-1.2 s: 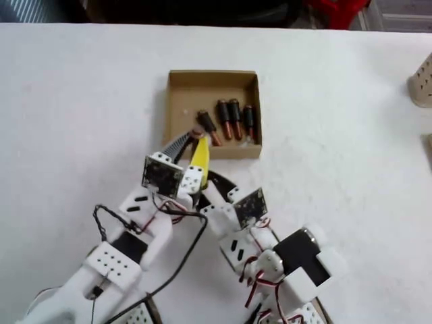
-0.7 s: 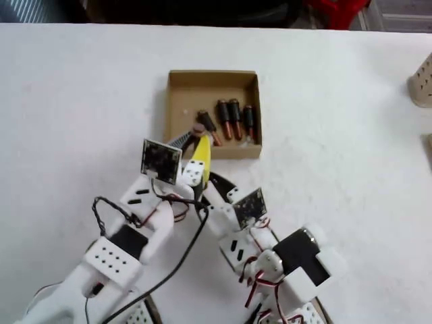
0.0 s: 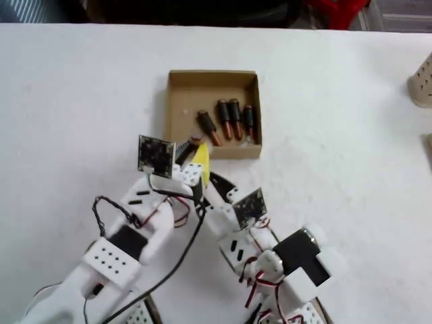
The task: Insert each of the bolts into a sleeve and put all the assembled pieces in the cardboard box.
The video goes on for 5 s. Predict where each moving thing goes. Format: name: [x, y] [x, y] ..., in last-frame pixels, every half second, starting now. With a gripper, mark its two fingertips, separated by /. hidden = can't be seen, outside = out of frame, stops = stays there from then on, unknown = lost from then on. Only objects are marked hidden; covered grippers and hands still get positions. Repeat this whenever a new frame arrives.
copper-coloured bolt: [195, 145] [194, 148] [202, 155] [211, 161] [216, 164] [218, 163] [220, 163] [224, 155] [228, 144] [231, 129] [220, 115]
black sleeve: hidden hidden hidden [215, 167] [216, 167] [217, 167] [219, 166] [223, 158] [227, 147] [231, 132] [220, 115]
left gripper: [192, 138]/[205, 142] [190, 144]/[204, 146] [190, 152]/[215, 156] [189, 160]/[227, 165] [171, 160]/[205, 164] [142, 155]/[162, 157] [112, 150]/[118, 150] [103, 165]/[107, 164] [99, 184]/[104, 184] [97, 197]/[102, 197] [97, 197]/[102, 197]
right gripper: [191, 174]/[202, 169] [195, 170]/[207, 165] [200, 169]/[213, 165] [205, 167]/[219, 164] [208, 166]/[223, 162] [210, 164]/[225, 161] [212, 162]/[227, 159] [216, 155]/[231, 152] [220, 147]/[236, 143] [223, 131]/[239, 128] [213, 118]/[228, 114]

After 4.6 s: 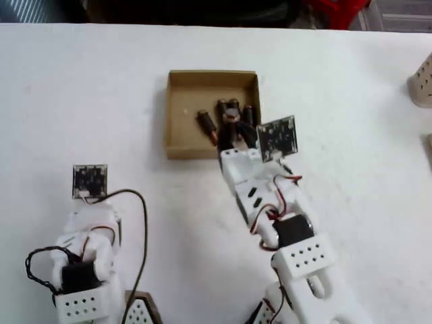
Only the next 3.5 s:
copper-coloured bolt: [232, 124] [217, 113] hidden [219, 130] stops
black sleeve: [232, 127] [217, 112] hidden [216, 126] stops
right gripper: [223, 126]/[239, 122] [210, 115]/[225, 111] [209, 126]/[223, 122] [206, 126]/[225, 122] [227, 112]/[243, 109] [257, 138]/[267, 137] [271, 188]/[280, 187] [271, 191]/[279, 191]

